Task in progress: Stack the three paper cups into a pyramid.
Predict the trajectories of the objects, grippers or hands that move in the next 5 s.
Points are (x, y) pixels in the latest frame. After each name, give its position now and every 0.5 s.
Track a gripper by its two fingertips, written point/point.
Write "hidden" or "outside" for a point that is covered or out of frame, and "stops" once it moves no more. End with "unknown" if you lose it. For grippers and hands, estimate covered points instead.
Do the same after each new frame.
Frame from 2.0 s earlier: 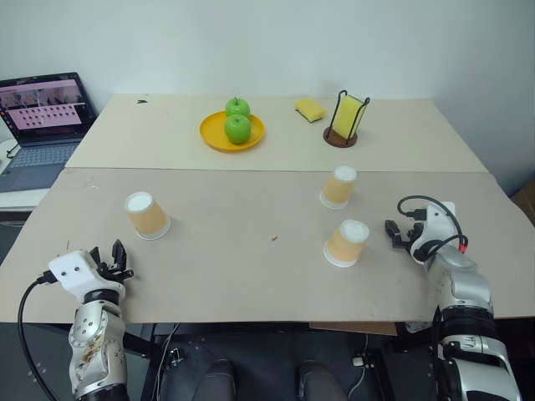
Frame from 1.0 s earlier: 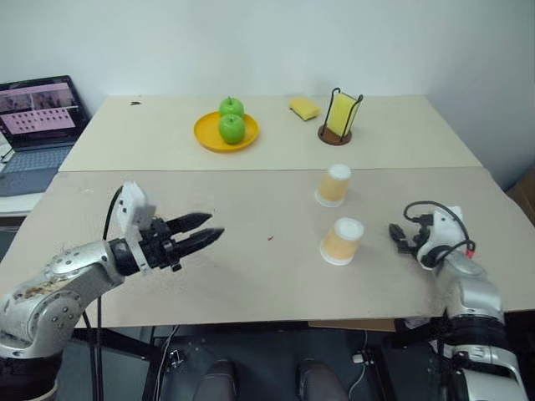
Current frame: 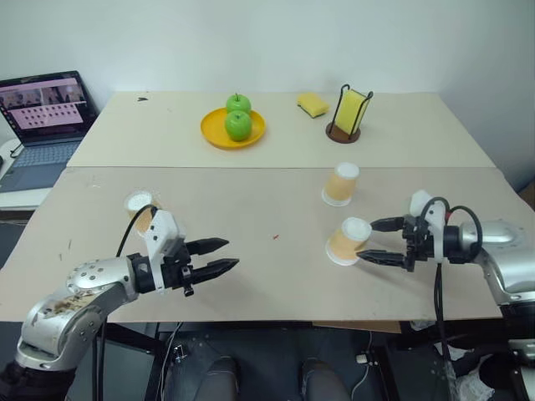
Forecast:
tan paper cup: (348, 241) (348, 241) (345, 238) (271, 193) (239, 219) (236, 222) stops
tan paper cup: (340, 185) (340, 185) (340, 185) (330, 184) hidden (327, 181) stops
tan paper cup: (147, 215) (147, 215) (147, 215) (137, 219) (137, 217) (132, 219) stops
left gripper: (229, 241)/(239, 261) (228, 239)/(239, 257) (229, 239)/(240, 256) (231, 241)/(242, 259) (223, 243)/(235, 261) (210, 245)/(224, 262) (209, 245)/(223, 262) (211, 243)/(224, 260) (212, 241)/(226, 258) stops
right gripper: (369, 225)/(356, 254) (347, 215)/(335, 242) (348, 214)/(335, 237) (273, 163)/(263, 193) (236, 192)/(225, 217) (230, 196)/(220, 220) (246, 194)/(235, 217) (295, 185)/(281, 205) (344, 177)/(326, 193) (342, 154)/(320, 168) (337, 152)/(317, 164)

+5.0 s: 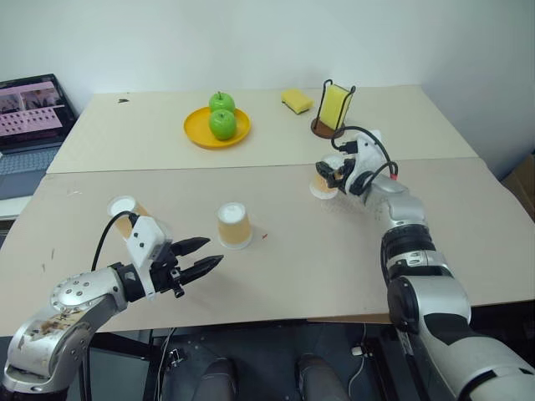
tan paper cup: (235, 226) (235, 226) (235, 226) (231, 226) (225, 225) (224, 224) (226, 224) stops
tan paper cup: (327, 177) (305, 160) (282, 217) (267, 229) (262, 224) (259, 221) (261, 221) stops
tan paper cup: (132, 219) (132, 219) (132, 219) (130, 220) (130, 220) (131, 219) (135, 218) (138, 217) (141, 215) stops
left gripper: (210, 240)/(223, 256) (210, 239)/(223, 255) (211, 236)/(225, 251) (207, 238)/(221, 255) (207, 239)/(222, 255) (201, 236)/(217, 252) (166, 232)/(194, 240) (132, 227)/(172, 228) (116, 220)/(159, 216) (117, 211)/(156, 205) (119, 206)/(154, 198)
right gripper: (337, 152)/(317, 164) (316, 138)/(295, 150) (286, 191)/(277, 216) (267, 204)/(258, 229) (260, 199)/(252, 225) (261, 194)/(251, 221) (281, 182)/(267, 206) (302, 171)/(282, 192) (315, 165)/(292, 184) (317, 168)/(295, 187) (318, 169)/(295, 187)

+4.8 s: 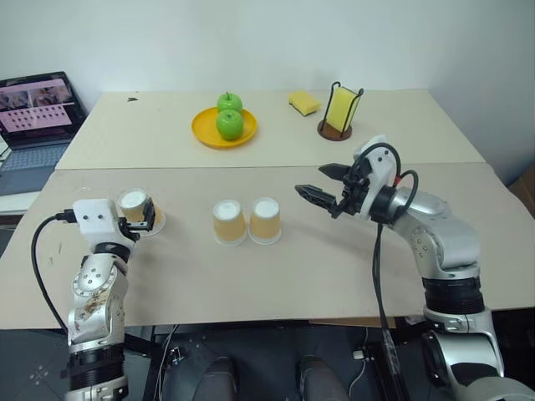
tan paper cup: (142, 212) (145, 211) (148, 211) (194, 122) (233, 150) (242, 171) (243, 185) stops
left gripper: (116, 206)/(150, 198) (122, 206)/(160, 199) (125, 203)/(155, 197) (171, 100)/(198, 111) (222, 122)/(237, 143) (234, 143)/(246, 164) (239, 157)/(249, 179) (239, 157)/(251, 186) (241, 155)/(247, 179) (229, 122)/(239, 141) (145, 130)/(170, 129)
right gripper: (318, 169)/(295, 187) (318, 169)/(295, 187) (317, 177)/(293, 196) (324, 185)/(298, 201) (338, 196)/(312, 209) (341, 200)/(315, 211) (344, 206)/(316, 214) (344, 206)/(317, 215) (342, 206)/(315, 215) (341, 205)/(314, 213) (342, 199)/(316, 209)

